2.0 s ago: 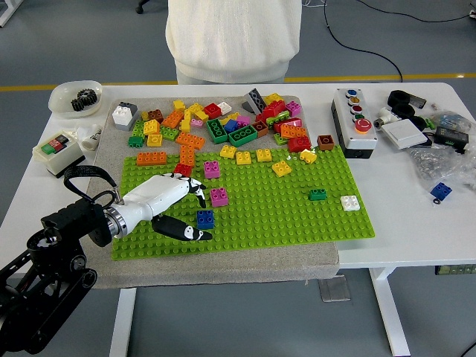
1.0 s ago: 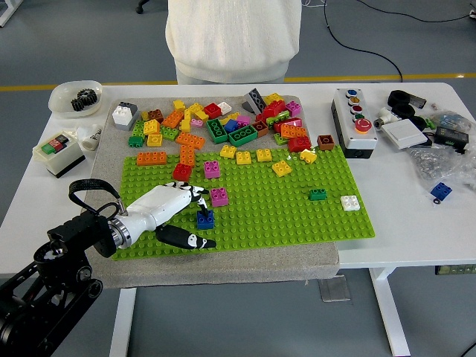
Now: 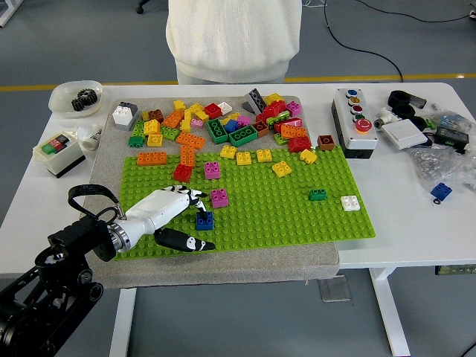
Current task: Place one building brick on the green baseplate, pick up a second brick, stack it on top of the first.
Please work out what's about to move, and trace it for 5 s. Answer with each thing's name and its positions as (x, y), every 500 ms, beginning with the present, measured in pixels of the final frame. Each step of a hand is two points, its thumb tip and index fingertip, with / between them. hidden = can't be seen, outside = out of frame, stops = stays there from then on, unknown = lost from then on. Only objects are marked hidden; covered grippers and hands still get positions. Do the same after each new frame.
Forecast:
red square brick: (182, 173) (182, 173) (182, 173) (182, 173) (182, 173) (182, 173) (181, 174) (176, 185) (175, 189) stops
robot hand: (215, 246)/(205, 219) (213, 246)/(205, 219) (213, 238)/(203, 212) (208, 213)/(196, 184) (196, 200)/(193, 163) (187, 188)/(195, 146) (182, 178)/(197, 140) (179, 170)/(190, 141) (180, 181)/(194, 155) (181, 191)/(198, 159) (180, 196)/(197, 161)
human hand on the left: outside outside outside outside outside outside (170, 146)/(161, 160) (178, 175)/(173, 194) (150, 85)/(144, 102) (161, 44)/(155, 52) outside

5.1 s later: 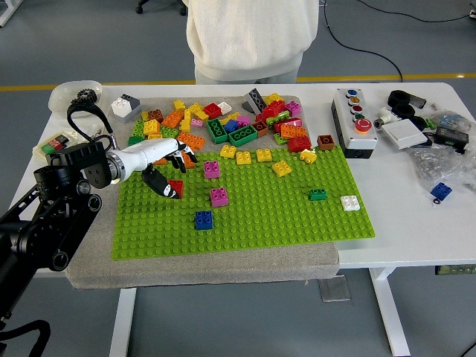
robot hand: (179, 197)/(196, 161) (176, 198)/(192, 163) (173, 201)/(187, 173) (174, 200)/(185, 176) (175, 199)/(183, 178) (172, 198)/(181, 174) (172, 198)/(181, 174) (174, 198)/(183, 174) (177, 198)/(187, 175) stops

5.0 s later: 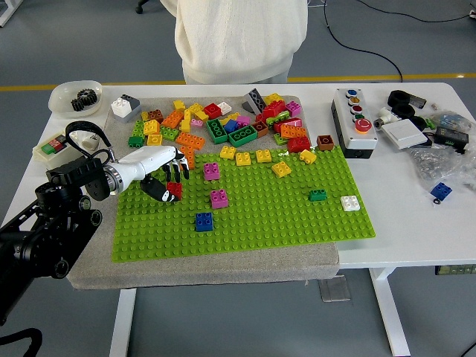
red square brick: (173, 191) (171, 192) (171, 192) (171, 192) (171, 192) (171, 192) (172, 193) (171, 190) (170, 187) (166, 189) (162, 195)
robot hand: (178, 199)/(187, 178) (177, 196)/(188, 173) (177, 202)/(190, 177) (175, 202)/(187, 176) (173, 203)/(184, 179) (172, 202)/(181, 175) (173, 205)/(183, 180) (174, 202)/(181, 178) (174, 200)/(180, 177) (170, 202)/(177, 179) (166, 208)/(173, 185)
human hand on the left: outside outside outside outside outside outside outside outside (175, 58)/(173, 64) (141, 116)/(135, 126) (124, 149)/(116, 160)
human hand on the right: outside outside outside outside outside outside outside outside outside (331, 112)/(353, 127) (322, 126)/(343, 142)

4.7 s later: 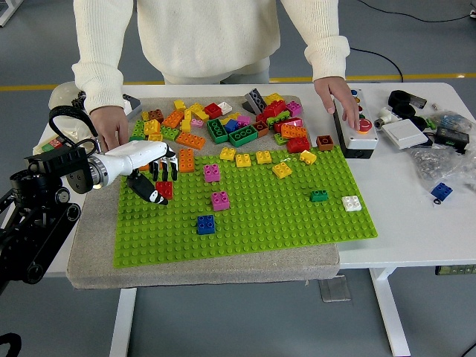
red square brick: (164, 190) (161, 199) (163, 207) (166, 214) (171, 219) (175, 219) (176, 221) stops
blue square brick: (205, 225) (199, 222) stops
robot hand: (167, 203)/(175, 180) (164, 211)/(172, 188) (167, 220)/(174, 197) (169, 228)/(177, 205) (174, 232)/(182, 209) (178, 231)/(186, 208) (179, 233)/(187, 211) (180, 232)/(187, 210) (182, 231)/(189, 209) stops
human hand on the left: (124, 145)/(116, 158) (124, 151)/(117, 162) (125, 155)/(119, 161) (120, 115)/(119, 123) (116, 62)/(120, 76) (135, 80)/(139, 90) (138, 83)/(140, 92) stops
human hand on the right: (331, 112)/(353, 127) (316, 135)/(337, 152) (318, 137)/(339, 156) (315, 104)/(331, 120) (317, 66)/(321, 73) (329, 79)/(334, 84) stops

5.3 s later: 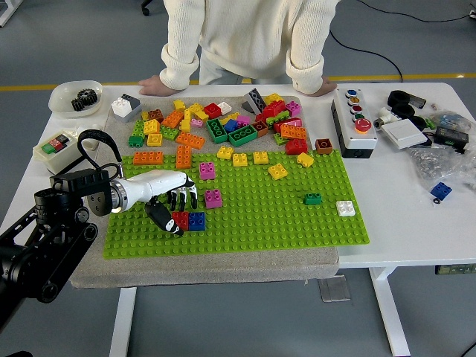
robot hand: (183, 234)/(194, 208) (182, 234)/(195, 210) (182, 234)/(195, 209) (184, 233)/(196, 207) (183, 234)/(196, 210) (182, 234)/(196, 209) (189, 234)/(197, 207) (190, 226)/(200, 194) (184, 217)/(187, 189) (179, 218)/(175, 191) (178, 229)/(172, 200)

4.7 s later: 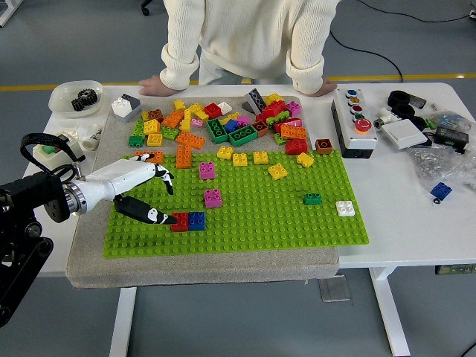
pink square brick: (213, 199) (213, 199) (213, 199) (213, 199) (213, 199) (214, 199) (215, 199) (215, 199) (214, 198) (213, 198) (197, 195)
robot hand: (177, 221)/(171, 194) (178, 234)/(173, 205) (187, 241)/(182, 210) (190, 248)/(183, 217) (187, 249)/(181, 219) (187, 250)/(181, 222) (189, 251)/(182, 222) (188, 251)/(181, 222) (181, 223)/(173, 194) (169, 194)/(159, 163) (159, 181)/(151, 147)
human hand on the left: (138, 83)/(139, 93) (138, 83)/(139, 93) (138, 83)/(139, 93) (138, 83)/(139, 93) (138, 83)/(139, 93) (139, 83)/(139, 93) (143, 78)/(142, 89) (152, 68)/(148, 81) (134, 140)/(119, 153) (171, 162)/(154, 177) (219, 179)/(197, 195)

